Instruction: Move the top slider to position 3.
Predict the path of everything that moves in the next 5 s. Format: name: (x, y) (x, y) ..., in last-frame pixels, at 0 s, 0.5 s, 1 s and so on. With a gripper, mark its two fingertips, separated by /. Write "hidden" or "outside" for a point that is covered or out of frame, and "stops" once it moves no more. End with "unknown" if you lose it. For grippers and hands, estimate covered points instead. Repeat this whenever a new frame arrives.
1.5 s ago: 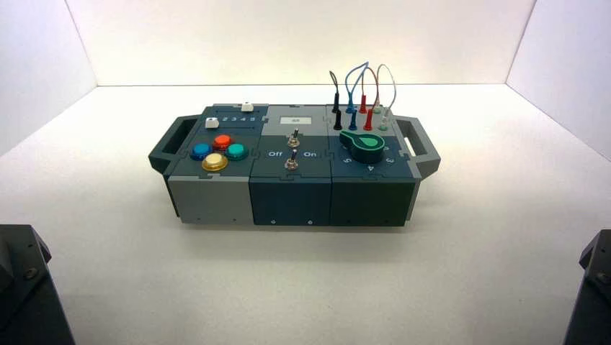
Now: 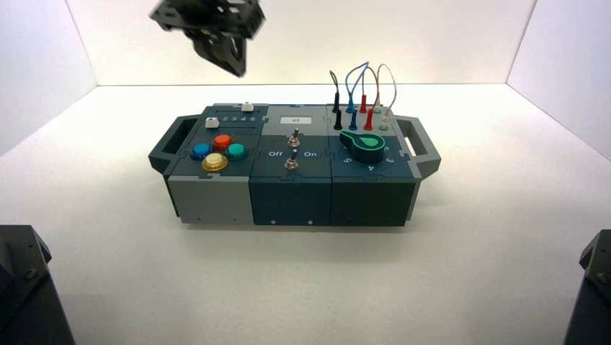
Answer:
robot's left gripper: (240, 71)/(240, 71) (260, 86)/(260, 86) (263, 94)/(263, 94) (256, 95)/(256, 95) (255, 95)/(255, 95) (253, 98)/(253, 98) (253, 99)/(253, 99) (252, 98)/(252, 98) (247, 99)/(248, 99) (245, 105)/(245, 105) (271, 101)/(272, 101)

